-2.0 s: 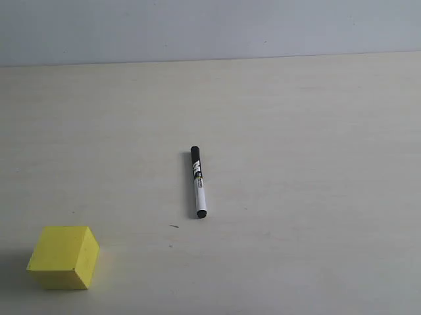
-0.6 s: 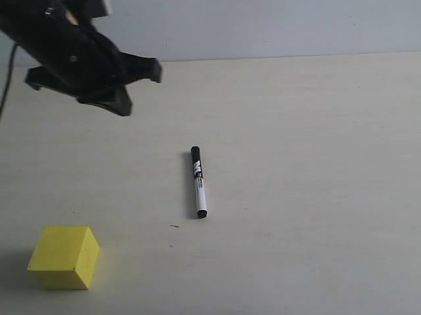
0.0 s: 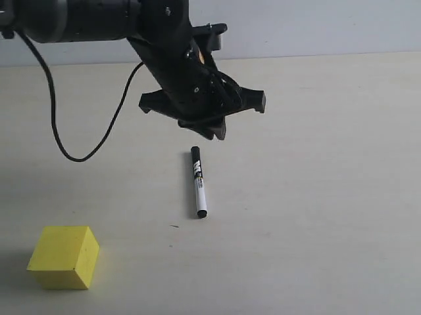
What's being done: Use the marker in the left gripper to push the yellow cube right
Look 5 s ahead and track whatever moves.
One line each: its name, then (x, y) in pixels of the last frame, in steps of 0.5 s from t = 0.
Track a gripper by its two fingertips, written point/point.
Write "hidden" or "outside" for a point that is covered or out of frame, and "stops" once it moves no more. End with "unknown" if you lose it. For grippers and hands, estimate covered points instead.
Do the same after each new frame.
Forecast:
black and white marker: (199, 182) (199, 182) (199, 182) (199, 182) (208, 163) (224, 133) (114, 60) (24, 168) (7, 217) (8, 239) (9, 257)
robot's left gripper: (213, 136)/(224, 136) (189, 181)/(222, 180) (188, 198)/(221, 195) (187, 200)/(218, 198) (194, 200)/(210, 199) (212, 149)/(223, 152) (101, 49)/(108, 63) outside outside outside outside

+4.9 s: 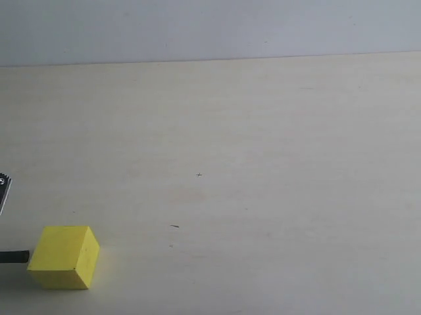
black and white marker: (9, 257) (8, 259) (21, 247) (7, 262) (12, 263) (54, 261) (68, 247) (76, 234) (88, 237) (101, 243) (111, 239)
yellow cube: (64, 257) (66, 257) (99, 255) (105, 255) (123, 257) (145, 251) (145, 251) (175, 245) (187, 243) (189, 243) (195, 245)
robot's left gripper: outside outside outside outside outside (25, 255)/(19, 271) (40, 241)/(35, 257) (43, 233)/(37, 248) (91, 231)/(83, 246) (84, 224)/(76, 239) (105, 227)/(97, 241)

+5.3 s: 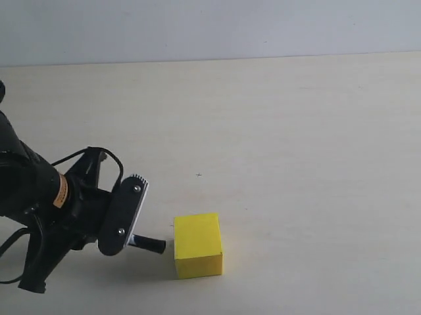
black and white marker: (117, 237) (104, 242) (90, 246) (113, 249) (145, 250) (128, 243) (133, 252) (149, 255) (168, 239) (163, 238) (165, 240)
yellow cube: (198, 245) (198, 245) (198, 245) (207, 245) (218, 245) (229, 244) (229, 244) (229, 244) (259, 244) stops
robot's left gripper: (99, 225)/(92, 240) (51, 225)/(47, 241) (57, 246)/(53, 261) (75, 246)/(72, 261) (118, 245)/(113, 261) (102, 242)/(99, 257) (109, 250)/(106, 265) (125, 256)/(123, 271) (158, 236)/(158, 251) (129, 236)/(126, 251) (134, 237)/(130, 251)

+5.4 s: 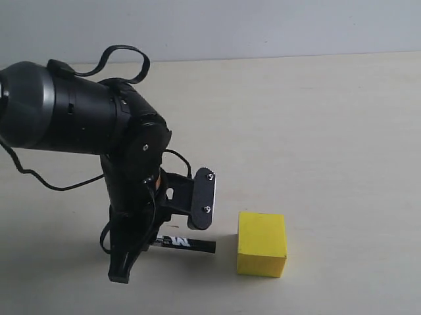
black and white marker: (166, 242) (203, 240) (213, 238) (219, 244) (227, 242) (241, 238) (268, 239) (274, 242) (267, 245) (260, 247) (260, 237)
yellow cube: (262, 244) (300, 250) (300, 250) (325, 253) (330, 253) (333, 253) (345, 255) (352, 256) (360, 256) (368, 257) (370, 257)
robot's left gripper: (145, 236)/(141, 250) (184, 234)/(181, 248) (189, 231)/(185, 245) (198, 238)/(195, 253) (201, 237)/(198, 251) (222, 229)/(219, 243) (216, 227)/(213, 241) (267, 233)/(264, 247) (243, 241)/(240, 256) (237, 242)/(236, 256) (265, 223)/(264, 237)

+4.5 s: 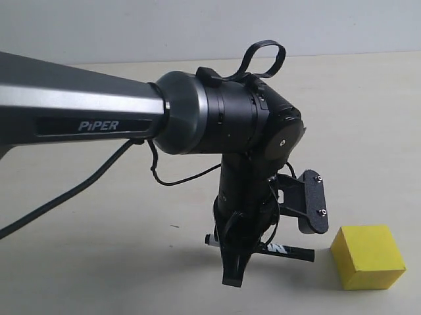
black and white marker: (260, 247) (260, 237) (261, 226) (261, 226) (260, 223) (210, 171) (182, 165) (195, 176) (199, 181) (198, 185) (198, 186)
robot's left gripper: (237, 242)/(236, 256) (265, 223)/(264, 237) (241, 222)/(240, 235) (240, 223)/(238, 236) (243, 227)/(241, 240) (192, 176)/(197, 188) (178, 176)/(191, 178) (191, 198)/(204, 197) (194, 201)/(207, 201) (193, 203)/(205, 203) (189, 204)/(207, 203)

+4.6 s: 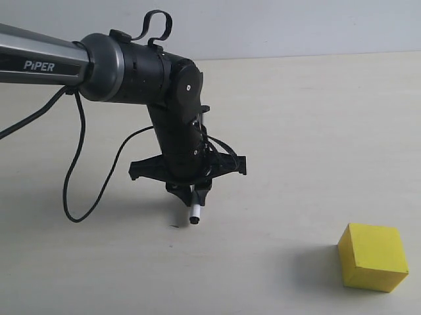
robot's left gripper: (192, 203)/(205, 203) (189, 204)/(207, 203) (187, 199)/(205, 200) (204, 160)/(204, 160) (157, 184)/(157, 184) (161, 146)/(162, 147) (92, 100)/(93, 101) outside outside outside outside

